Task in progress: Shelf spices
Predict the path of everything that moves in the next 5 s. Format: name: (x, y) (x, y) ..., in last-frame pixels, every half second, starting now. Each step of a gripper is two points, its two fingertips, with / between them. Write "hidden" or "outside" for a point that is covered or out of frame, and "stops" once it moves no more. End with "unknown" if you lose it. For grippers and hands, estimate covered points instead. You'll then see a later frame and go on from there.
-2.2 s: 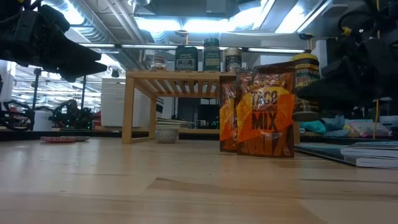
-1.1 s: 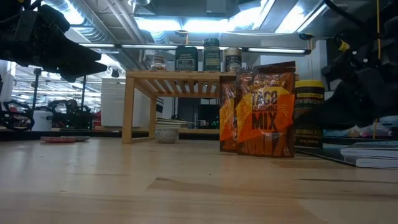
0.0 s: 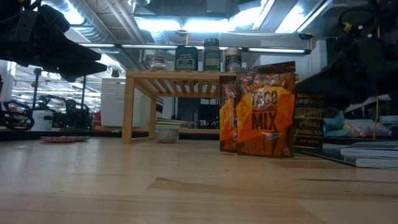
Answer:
tan-lidded furikake jar: (232, 63) (232, 63) (232, 63) (232, 63) (232, 63) (232, 63) (232, 63) (232, 63) (233, 61) (241, 47) (271, 19)
robot's right gripper: (292, 89)/(291, 99) (291, 59)/(292, 72) (282, 33)/(289, 42) (258, 46)/(264, 53) (246, 55)/(251, 63) (236, 63)/(239, 71) (231, 64)/(232, 71) (227, 64)/(227, 72) (227, 64)/(227, 71) (237, 44)/(236, 53) (269, 11)/(266, 23)

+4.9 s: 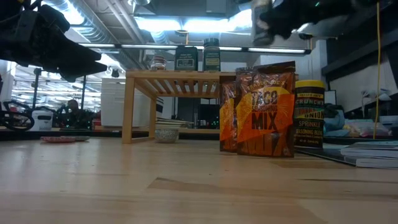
tan-lidded furikake jar: (262, 22) (303, 6) (325, 24) (346, 42) (357, 65) (360, 83) (363, 96) (366, 103) (371, 103) stops
robot's right gripper: (260, 17)/(258, 28) (300, 0)/(296, 16) (322, 22)/(318, 37) (342, 36)/(334, 54) (352, 60)/(344, 77) (354, 76)/(346, 93) (357, 95)/(348, 110) (359, 101)/(349, 117) (363, 93)/(348, 112) (364, 67)/(347, 91) (372, 22)/(355, 50)

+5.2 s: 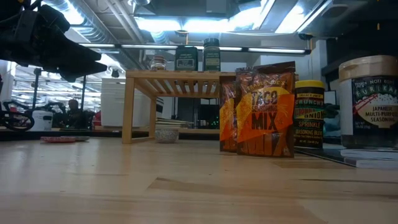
robot's left gripper: (107, 70)/(101, 61) (107, 70)/(102, 61) (107, 70)/(102, 61) (106, 39)/(109, 33) (109, 40)/(113, 33) (116, 55)/(119, 49) (128, 53)/(130, 46) (145, 66)/(147, 62) stops
robot's right gripper: (342, 20)/(338, 43) outside outside outside outside/(275, 3) outside/(269, 10) (263, 1)/(268, 17) (263, 13)/(267, 26) (263, 23)/(267, 33) (263, 25)/(267, 35) (264, 28)/(267, 37)

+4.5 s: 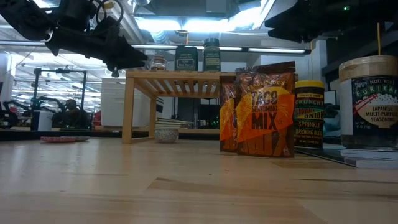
small glass saffron jar: (158, 65) (158, 65) (158, 65) (158, 65) (158, 65) (159, 65) (159, 65) (160, 64) (160, 65) (159, 61) (150, 44)
robot's left gripper: (145, 65)/(148, 59) (145, 65)/(148, 59) (145, 65)/(148, 58) (147, 62)/(148, 54) (153, 69)/(154, 60) (163, 71)/(164, 62) (165, 72)/(165, 63) (166, 75)/(166, 67) (167, 74)/(167, 68) (166, 66)/(166, 59) (156, 50)/(157, 42)

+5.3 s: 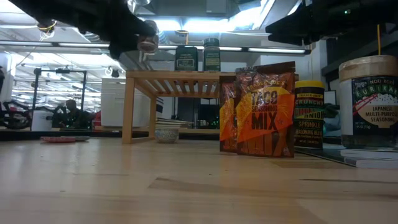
small glass saffron jar: (148, 37) (157, 41) (203, 42) (258, 59) (287, 82) (306, 104) (312, 119) (315, 123) (317, 131) (318, 136) (318, 136)
robot's left gripper: (154, 45)/(155, 34) (164, 53)/(168, 38) (212, 55)/(222, 34) (259, 70)/(280, 45) (302, 99)/(331, 79) (304, 115)/(333, 99) (308, 140)/(339, 125) (312, 138)/(344, 121) (308, 138)/(355, 112) (310, 108)/(360, 75) outside
robot's right gripper: (264, 31)/(267, 39) (264, 32)/(267, 40) (265, 35)/(268, 42) (265, 35)/(268, 42) (265, 38)/(268, 44) (265, 39)/(268, 45) (267, 44)/(269, 48) stops

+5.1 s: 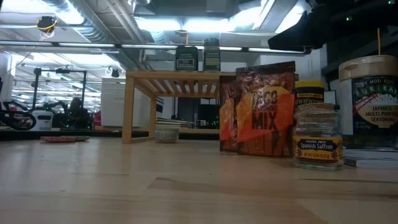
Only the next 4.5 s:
robot's left gripper: outside outside outside (145, 34)/(153, 38) (168, 46)/(176, 45) (174, 55)/(180, 50) (181, 71)/(186, 67) (189, 71)/(193, 66) stops

